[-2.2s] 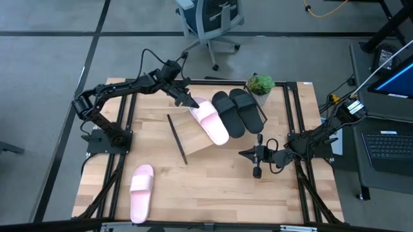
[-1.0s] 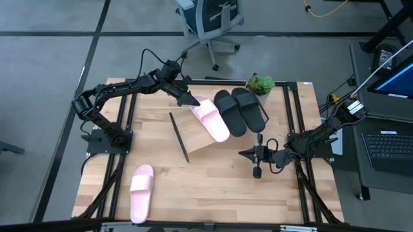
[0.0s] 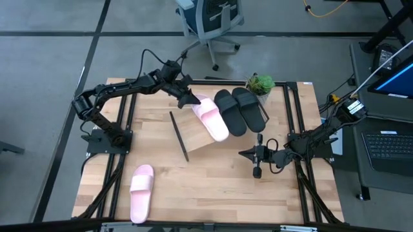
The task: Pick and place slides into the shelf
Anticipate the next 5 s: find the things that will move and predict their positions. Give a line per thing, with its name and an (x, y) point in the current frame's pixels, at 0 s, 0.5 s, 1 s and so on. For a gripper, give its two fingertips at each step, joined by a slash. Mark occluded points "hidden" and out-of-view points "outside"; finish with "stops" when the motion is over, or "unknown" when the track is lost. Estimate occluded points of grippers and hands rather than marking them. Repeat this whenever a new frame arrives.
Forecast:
robot's left gripper: (201, 102)/(201, 103) (202, 102)/(202, 103) (202, 101)/(202, 104) (202, 99)/(202, 102) (204, 86)/(204, 90) (198, 83)/(198, 87) (181, 106)/(181, 112) (168, 150)/(167, 157) (162, 175)/(161, 182) (154, 192)/(155, 198) (146, 199)/(148, 204)

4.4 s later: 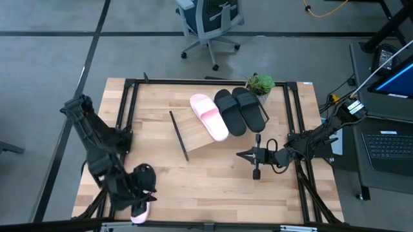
robot's left gripper: (157, 192)/(157, 199) (147, 199)/(149, 203) (148, 198)/(150, 203) (150, 195)/(152, 201) (152, 192)/(154, 201) (143, 184)/(146, 192) (146, 203)/(149, 211) (142, 207)/(145, 215) (145, 210)/(148, 219) (145, 204)/(148, 212) (139, 195)/(142, 203)

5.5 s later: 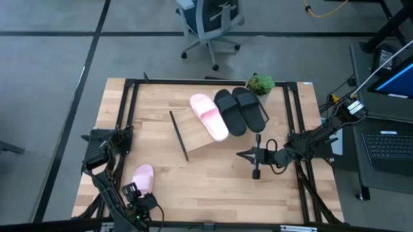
robot's left gripper: (140, 193)/(142, 199) (139, 194)/(141, 198) (142, 193)/(143, 198) (141, 189)/(142, 193) (143, 192)/(144, 196) (144, 191)/(146, 197) (145, 189)/(148, 197) (138, 182)/(141, 189) stops

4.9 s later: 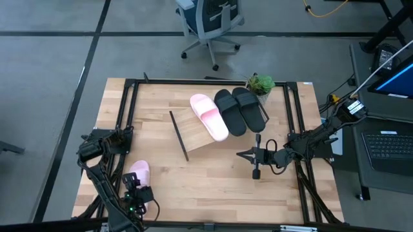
pink slide sandal: (138, 189) (138, 189) (138, 189) (138, 189) (138, 189) (137, 189) (136, 189) (136, 189) (141, 190) (152, 190) (162, 191)
robot's left gripper: (140, 180)/(142, 188) (138, 181)/(140, 188) (138, 182)/(139, 186) (136, 183)/(137, 187) (139, 182)/(140, 186) (136, 178)/(138, 182) (136, 179)/(137, 182) (134, 181)/(134, 181) (142, 182)/(143, 182) (151, 185)/(151, 185) (162, 180)/(162, 180)

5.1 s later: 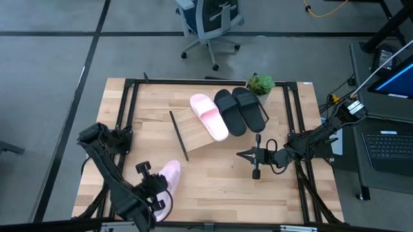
pink slide sandal: (165, 191) (172, 175) (176, 165) (181, 153) (185, 130) (188, 117) (189, 117) stops
robot's left gripper: (163, 178)/(163, 178) (171, 159)/(172, 159) (171, 156)/(171, 156) (178, 141)/(178, 141) (181, 114)/(181, 114) (180, 107)/(180, 107) (183, 109)/(183, 109) (182, 110)/(182, 110) (183, 112)/(183, 112) stops

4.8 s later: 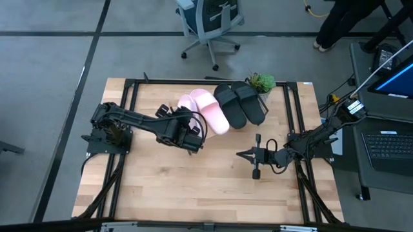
robot's left gripper: (182, 112)/(183, 113) (181, 111)/(185, 114) (179, 115)/(184, 119) (179, 116)/(183, 121) (180, 119)/(182, 121) (180, 120)/(181, 120) (180, 122)/(180, 122) (179, 124)/(179, 124) (179, 125)/(179, 125) (178, 122)/(181, 127) (182, 124)/(185, 130)

